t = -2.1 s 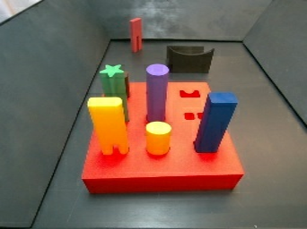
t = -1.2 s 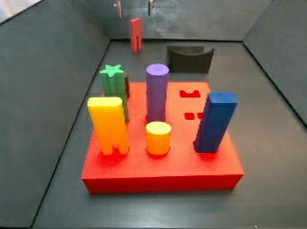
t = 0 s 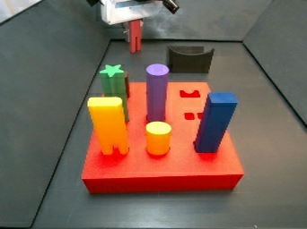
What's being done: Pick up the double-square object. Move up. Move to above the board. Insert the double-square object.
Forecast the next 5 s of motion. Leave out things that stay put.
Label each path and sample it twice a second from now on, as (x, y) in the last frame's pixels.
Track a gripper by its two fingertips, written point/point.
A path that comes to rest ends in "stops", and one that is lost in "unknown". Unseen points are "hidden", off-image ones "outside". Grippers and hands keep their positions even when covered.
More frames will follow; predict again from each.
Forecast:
red double-square peg: (135, 35) (133, 36) (134, 30) (133, 17) (131, 8) (130, 1) hidden hidden hidden hidden hidden
gripper: (139, 39)/(130, 41) (137, 39)/(129, 41) (138, 33)/(129, 35) (138, 23)/(129, 25) (136, 10)/(126, 11) outside outside outside outside outside outside

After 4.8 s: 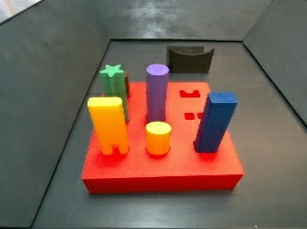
red double-square peg: hidden hidden hidden (168, 1) (187, 32) (200, 60) (203, 83) (205, 88) (207, 90) (210, 90) (213, 89)
red board with holes: (162, 137) (162, 137) (162, 137) (162, 137) (162, 137) (162, 137) (162, 137) (164, 137) (167, 137) (171, 137) (175, 136)
purple cylinder peg: (157, 93) (157, 93) (157, 93) (157, 93) (157, 93) (157, 93) (157, 93) (159, 93) (161, 93) (164, 93) (168, 93)
green star peg: (115, 93) (115, 93) (115, 93) (115, 93) (115, 93) (115, 93) (115, 93) (117, 93) (119, 93) (122, 93) (126, 93)
yellow pronged peg: (109, 125) (109, 125) (109, 125) (109, 125) (109, 125) (109, 125) (109, 125) (111, 125) (114, 125) (118, 125) (123, 125)
short yellow oval peg: (158, 138) (158, 138) (158, 138) (158, 138) (158, 138) (158, 138) (158, 138) (160, 138) (163, 138) (167, 137) (171, 137)
blue rectangular peg: (215, 122) (215, 122) (215, 122) (215, 122) (215, 122) (215, 122) (215, 122) (217, 122) (220, 122) (223, 121) (227, 120)
gripper: outside outside outside outside (202, 38)/(177, 38) (215, 79)/(192, 78) (214, 98)/(193, 96) (209, 100)/(188, 100) (214, 98)/(194, 100) (219, 94)/(199, 95) (220, 98)/(200, 100)

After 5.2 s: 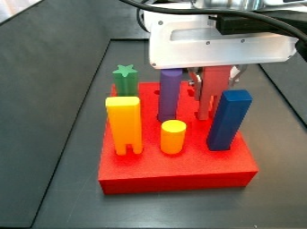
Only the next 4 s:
red double-square peg: (214, 89) (206, 87) (206, 88) (210, 89) (211, 90) (205, 89) (204, 91) (207, 92) (210, 93)
red board with holes: (176, 136) (171, 136) (170, 136) stops
purple cylinder peg: (169, 93) (163, 93) (161, 93) (161, 94) (161, 94) (159, 94) (159, 95) (161, 95) (163, 95)
green star peg: (127, 93) (122, 94) (120, 94) stops
yellow pronged peg: (125, 125) (120, 126) (118, 126) (118, 127) stops
short yellow oval peg: (173, 137) (169, 137) (167, 137) (167, 137) stops
blue rectangular peg: (229, 120) (224, 119) (223, 119) (222, 119) stops
gripper: (222, 97)/(201, 99) (214, 96)/(194, 97) (210, 95)/(190, 97) (212, 95)/(193, 98) (217, 96)/(197, 98) (212, 97)/(192, 99) (210, 97)/(190, 99) (211, 98)/(191, 100) (215, 102)/(195, 101)

